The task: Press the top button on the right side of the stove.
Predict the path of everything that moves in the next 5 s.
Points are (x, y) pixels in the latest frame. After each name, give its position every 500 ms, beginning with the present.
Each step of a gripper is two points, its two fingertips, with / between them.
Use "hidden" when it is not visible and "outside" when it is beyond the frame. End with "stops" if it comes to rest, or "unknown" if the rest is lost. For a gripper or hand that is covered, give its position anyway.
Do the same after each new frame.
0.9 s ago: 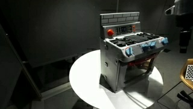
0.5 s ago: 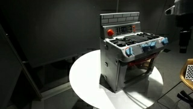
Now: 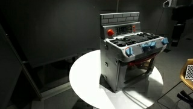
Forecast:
black robot gripper: (174, 46)/(176, 42) (160, 33)/(167, 29) (148, 26)/(157, 23) (142, 26)/(152, 23) (138, 27)/(148, 24) (135, 26)/(145, 24) (134, 26)/(144, 24) (136, 26)/(146, 23) (146, 23)/(156, 20) (162, 16)/(171, 14) (179, 10)/(187, 8)

